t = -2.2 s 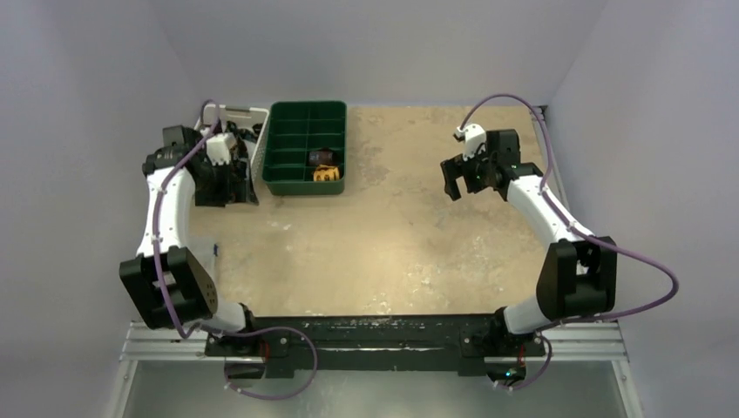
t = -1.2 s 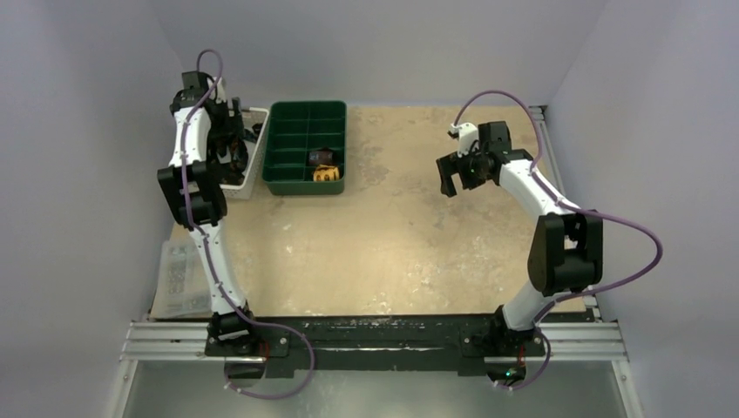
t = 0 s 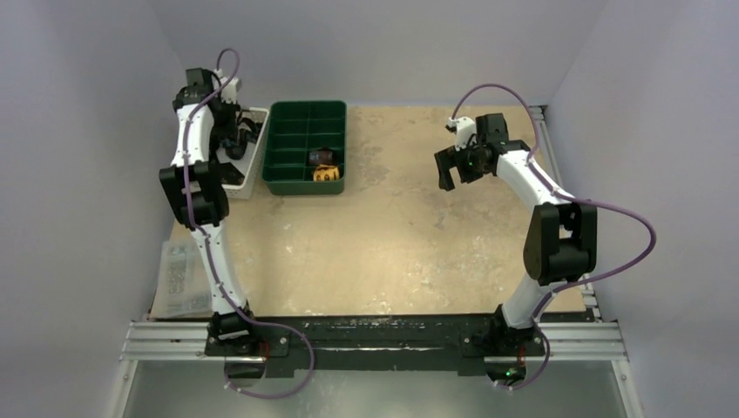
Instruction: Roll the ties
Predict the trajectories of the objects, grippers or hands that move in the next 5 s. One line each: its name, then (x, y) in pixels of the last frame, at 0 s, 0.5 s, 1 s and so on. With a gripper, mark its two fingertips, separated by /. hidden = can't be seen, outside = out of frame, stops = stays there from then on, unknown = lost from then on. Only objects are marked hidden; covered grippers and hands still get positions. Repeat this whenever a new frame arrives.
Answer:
dark floral tie: (236, 135) (233, 90) (350, 160) (396, 260) (399, 263) (385, 254) (371, 244) (363, 240) (363, 240) (360, 231) (347, 221)
robot's left gripper: (233, 136)/(234, 136) (233, 62)/(233, 62) (368, 128)/(368, 128) (331, 194)/(343, 212) (350, 249)/(349, 268) (368, 287)/(363, 298) (328, 235)/(328, 235) (339, 234)/(335, 253) (341, 283)/(335, 297) (334, 272)/(334, 272) (321, 127)/(321, 127)
robot's right gripper: (441, 185)/(466, 175) (441, 182)/(467, 172) (461, 168)/(490, 161) (469, 192)/(494, 183) (432, 232)/(444, 218) (434, 239)/(444, 221) (437, 238)/(447, 222) (434, 230)/(445, 216) (430, 220)/(441, 205) (428, 214)/(440, 197) (416, 191)/(431, 163)

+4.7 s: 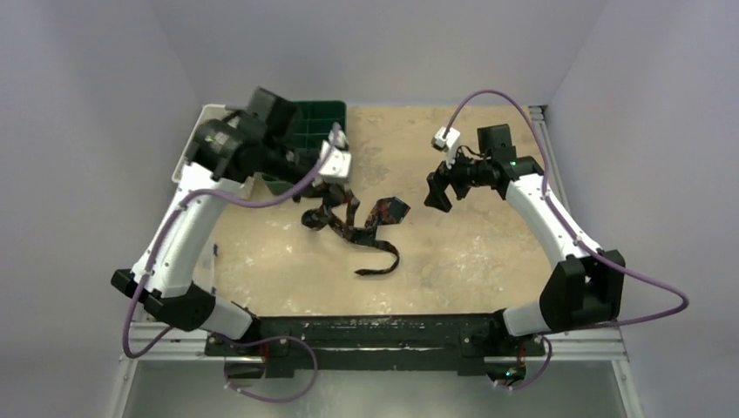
dark floral tie: (358, 224) (340, 219) (336, 253) (336, 268) (337, 271) (337, 271) (337, 271) (337, 271) (337, 271) (337, 267) (338, 259)
robot's left gripper: (346, 199)/(346, 199) (300, 101)/(300, 101) (296, 173)/(296, 173) (291, 185)/(286, 182) (260, 183)/(259, 181) (249, 151)/(246, 149) (241, 164)/(229, 136) (254, 196)/(283, 217) (266, 240)/(281, 265) (269, 230)/(286, 248) (268, 232)/(282, 250)
robot's right gripper: (425, 202)/(440, 181) (409, 206)/(419, 176) (404, 242)/(408, 218) (397, 244)/(404, 220) (394, 248)/(400, 224) (401, 241)/(409, 216) (409, 238)/(418, 212) (403, 242)/(410, 216) (382, 269)/(387, 248) (379, 282)/(375, 262) (378, 267)/(378, 267)

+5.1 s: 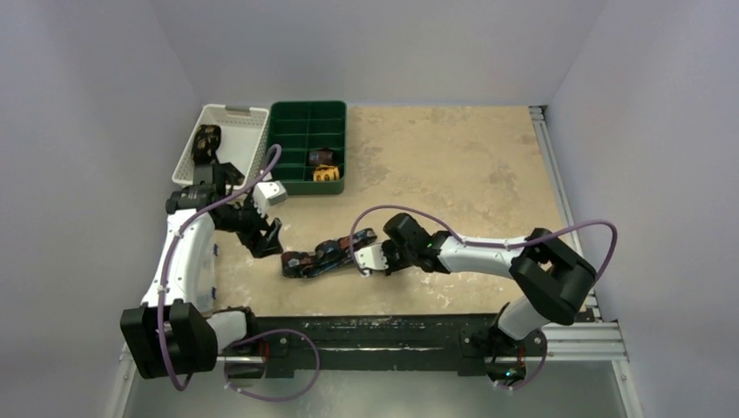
dark floral tie: (338, 256) (370, 233) (384, 231) (390, 228) (364, 236) (350, 249) (350, 249) (350, 249) (354, 246) (363, 242) (378, 240)
robot's left gripper: (271, 231)/(283, 251) (310, 230)/(316, 250) (360, 188)/(368, 210) (373, 222)/(374, 225) (288, 206)/(288, 206) (261, 229)/(272, 253) (298, 220)/(307, 238) (294, 227)/(304, 246) (297, 239)/(297, 239) (273, 225)/(273, 225) (272, 225)/(283, 250)
robot's right gripper: (391, 256)/(391, 256) (429, 236)/(429, 236) (440, 241)/(440, 241) (447, 238)/(447, 238) (455, 239)/(455, 239) (451, 236)/(451, 236) (443, 236)/(443, 236) (434, 230)/(434, 230) (425, 242)/(425, 242) (462, 231)/(462, 231) (470, 232)/(470, 232)

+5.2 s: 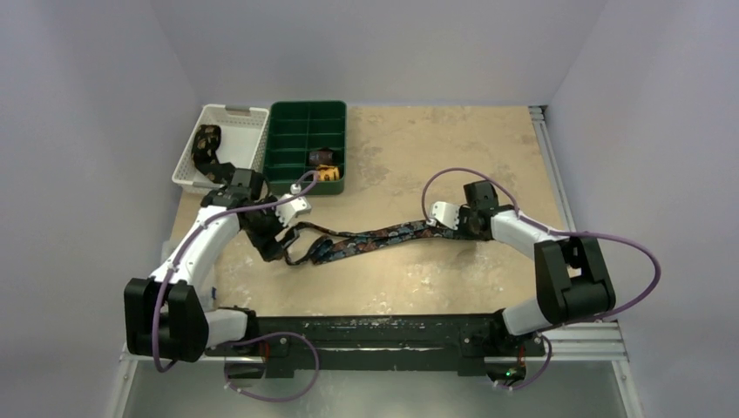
dark floral tie: (383, 239) (391, 237) (388, 238) (381, 240) (380, 240) (380, 238) (381, 237) (384, 240) (385, 241) (394, 242) (409, 240)
robot's left gripper: (269, 237)/(282, 258) (303, 255)/(306, 265) (264, 266)/(264, 268) (274, 221)/(278, 234) (283, 241)/(287, 254) (282, 222)/(282, 222) (270, 249)/(272, 261) (288, 229)/(294, 254) (291, 199)/(308, 227) (297, 202)/(313, 229) (303, 237)/(305, 265)
robot's right gripper: (476, 231)/(476, 231) (481, 230)/(481, 230) (488, 229)/(488, 229) (489, 229)/(489, 229) (489, 230)/(489, 230) (488, 237)/(488, 237) (488, 238)/(488, 238) (484, 250)/(488, 234) (489, 245)/(493, 236) (496, 254)/(497, 252) (515, 239)/(516, 236)

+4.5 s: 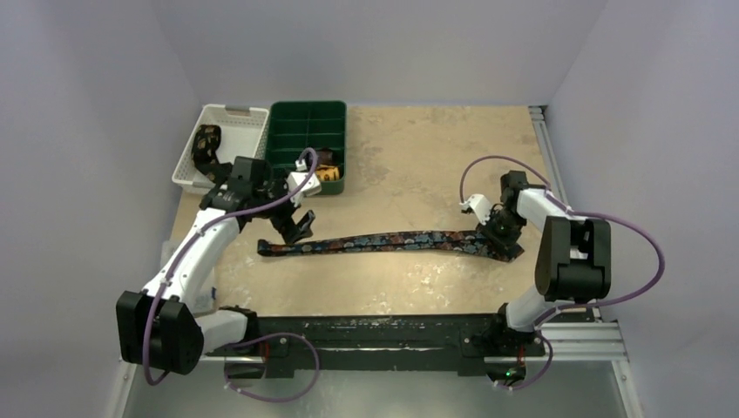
dark floral tie: (395, 242) (410, 240) (418, 239) (418, 239) (418, 239) (420, 239) (423, 239) (429, 240) (435, 240) (442, 241) (447, 243)
robot's left gripper: (298, 207)/(312, 234) (304, 238)/(305, 266) (303, 232)/(307, 260) (301, 232)/(305, 259) (300, 229)/(305, 257) (299, 231)/(303, 259) (311, 243)/(312, 258) (309, 248)/(309, 252) (304, 254)/(304, 254) (301, 247)/(302, 261) (310, 211)/(320, 242)
robot's right gripper: (499, 254)/(501, 252) (515, 239)/(516, 235) (506, 222)/(512, 212) (507, 227)/(508, 224) (511, 224)/(511, 224) (511, 241)/(511, 241) (511, 243)/(516, 237) (515, 221)/(521, 217) (509, 230)/(519, 227) (526, 236)/(537, 233) (546, 241)/(555, 233)

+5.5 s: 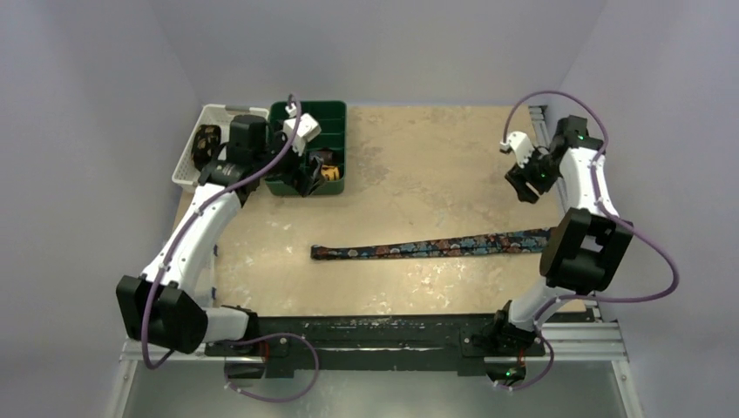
robot's left gripper: (303, 158)/(325, 181) (308, 208)/(318, 238) (306, 215)/(314, 246) (304, 215)/(312, 245) (304, 218)/(311, 247) (308, 223)/(315, 252) (306, 222)/(326, 225) (298, 247)/(309, 242) (300, 225)/(306, 246) (311, 245)/(311, 263) (318, 237)/(320, 250)
robot's right gripper: (520, 199)/(532, 184) (450, 191)/(460, 163) (427, 252)/(426, 224) (428, 257)/(427, 237) (429, 255)/(428, 245) (421, 242)/(425, 221) (386, 190)/(402, 173) (355, 232)/(356, 232) (341, 252)/(341, 252) stops

